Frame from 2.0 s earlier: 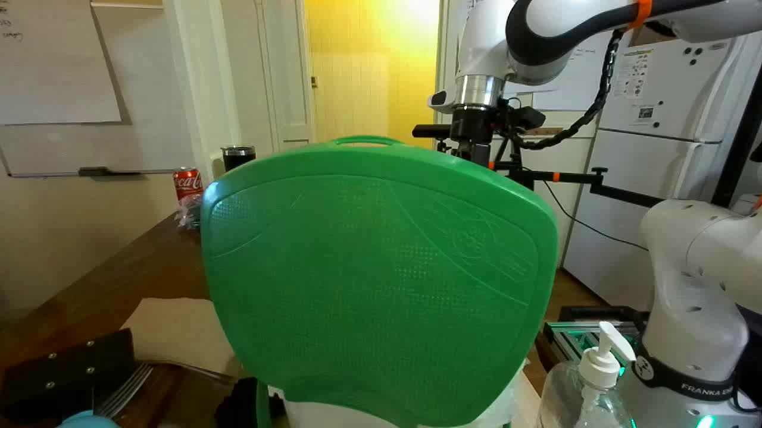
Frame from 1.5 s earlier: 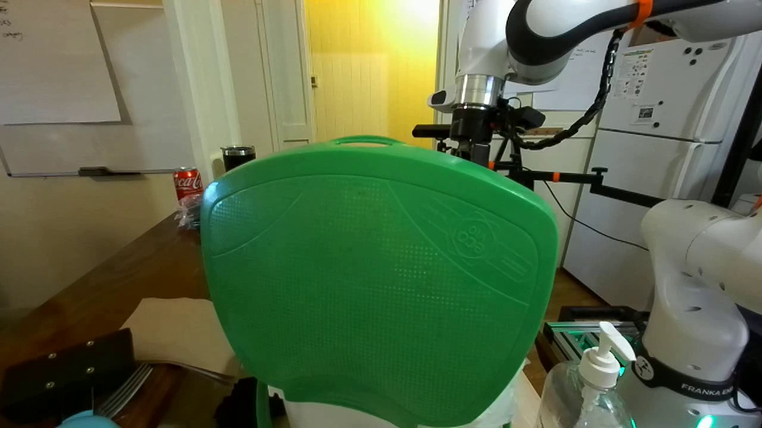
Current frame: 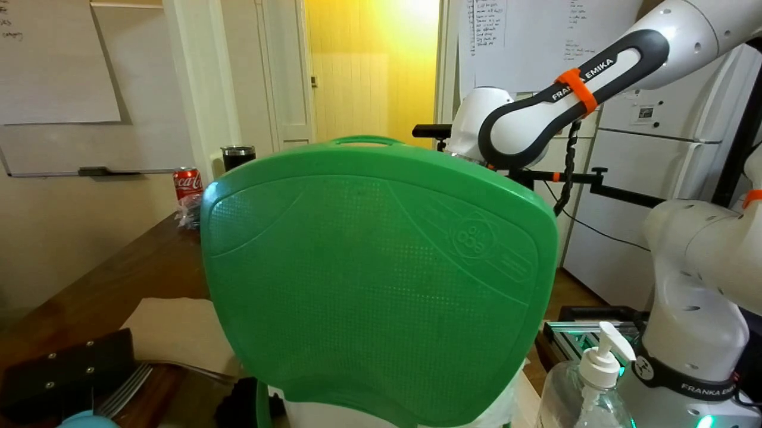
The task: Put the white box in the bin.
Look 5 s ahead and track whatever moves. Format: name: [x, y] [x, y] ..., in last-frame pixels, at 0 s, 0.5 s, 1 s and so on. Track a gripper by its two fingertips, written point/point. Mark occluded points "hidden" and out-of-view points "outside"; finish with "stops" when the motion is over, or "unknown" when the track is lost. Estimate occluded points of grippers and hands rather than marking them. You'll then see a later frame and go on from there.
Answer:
gripper: [425, 245]/[438, 262] [413, 254]/[424, 273] [407, 263]/[415, 278] [405, 261]/[414, 277] [405, 266]/[416, 284] [406, 275]/[415, 291] [405, 275]/[413, 289] [397, 266]/[405, 280] [384, 247]/[393, 261] [371, 223]/[382, 235] [352, 203]/[370, 217]

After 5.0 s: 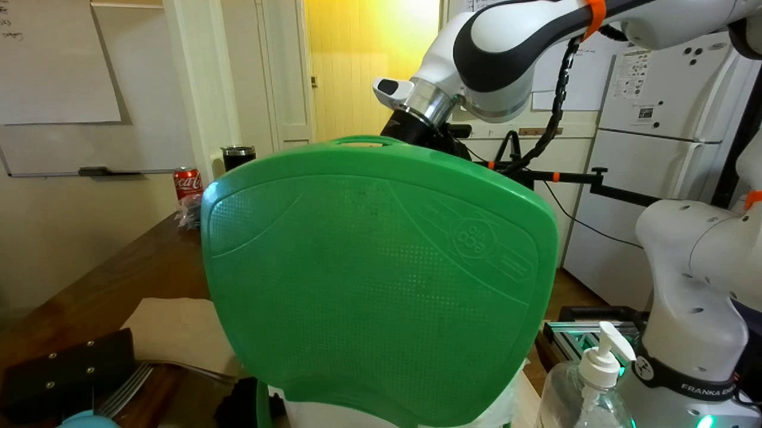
gripper: [352, 203]/[370, 217] [355, 203]/[380, 219] [406, 231]/[427, 240] [451, 263]/[469, 272] [450, 262]/[468, 271] [448, 286]/[473, 299] [451, 319]/[476, 339] [441, 324]/[465, 346] [443, 325]/[464, 345] [438, 331]/[458, 354] [437, 328]/[454, 350]

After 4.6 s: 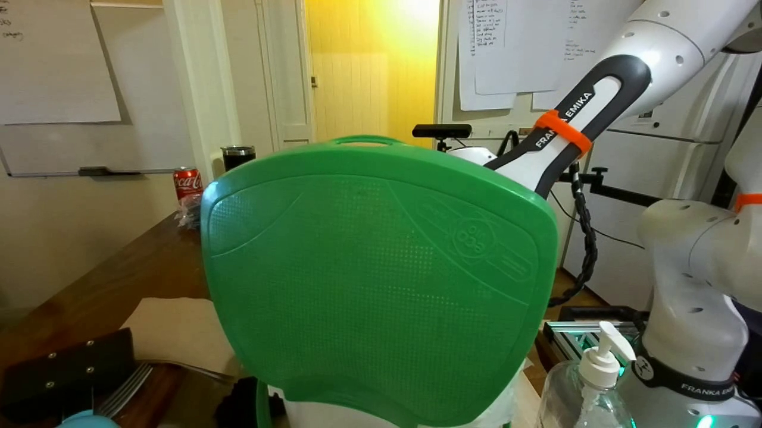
gripper: [438, 333]/[457, 356] [437, 324]/[453, 346] [440, 302]/[453, 324] [440, 285]/[448, 306] [437, 290]/[439, 309] [439, 301]/[442, 323] [439, 300]/[448, 326] [440, 299]/[451, 327] [445, 298]/[458, 326] [448, 292]/[453, 320] [450, 290]/[448, 317]

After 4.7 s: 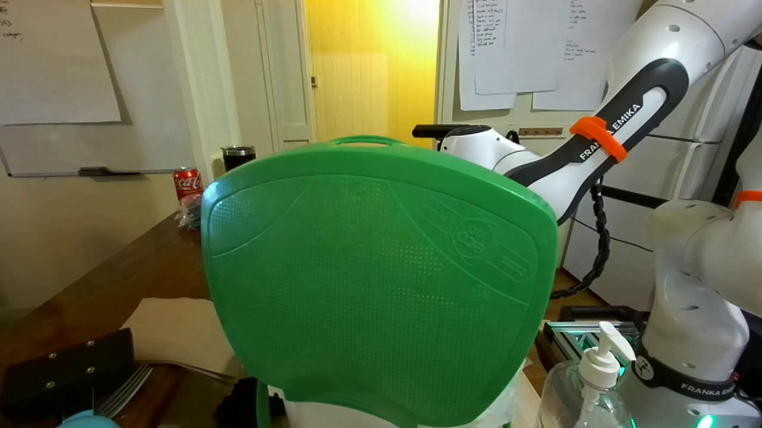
gripper: [449, 290]/[450, 318] [453, 290]/[452, 317] [463, 290]/[463, 317] [462, 290]/[464, 316] [454, 288]/[456, 313] [444, 290]/[442, 312] [433, 297]/[426, 313] [432, 307]/[421, 318] [432, 313]/[423, 325] [429, 315]/[422, 326] [427, 320]/[423, 326]

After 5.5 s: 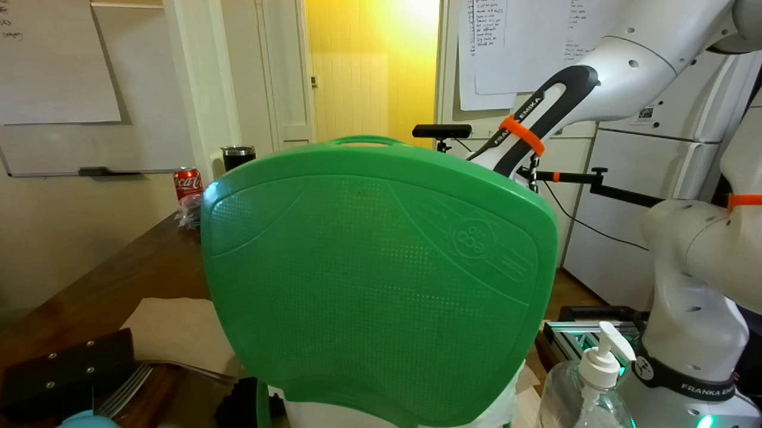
gripper: [427, 326]/[427, 326] [427, 325]/[427, 325] [422, 305]/[422, 305] [418, 283]/[418, 283] [418, 269]/[418, 269] [412, 244]/[412, 244] [394, 229]/[394, 229] [371, 236]/[371, 236] [361, 255]/[361, 255] [352, 265]/[352, 265] [351, 277]/[351, 277]

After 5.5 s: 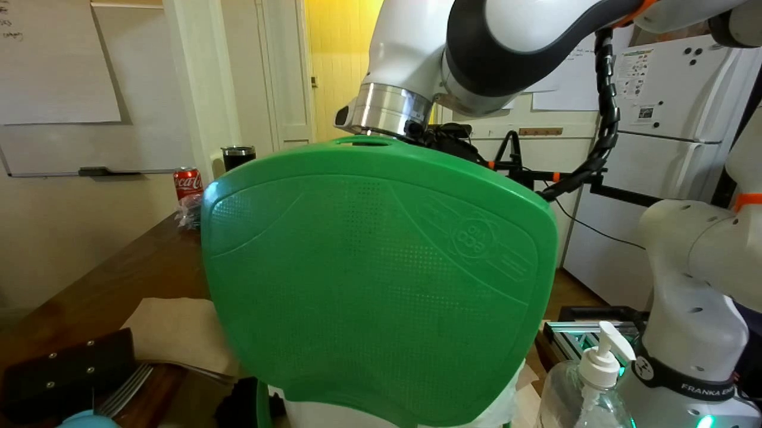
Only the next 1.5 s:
gripper: [355, 274]/[348, 285] [362, 258]/[349, 276] [387, 235]/[385, 245] [405, 204]/[410, 206]

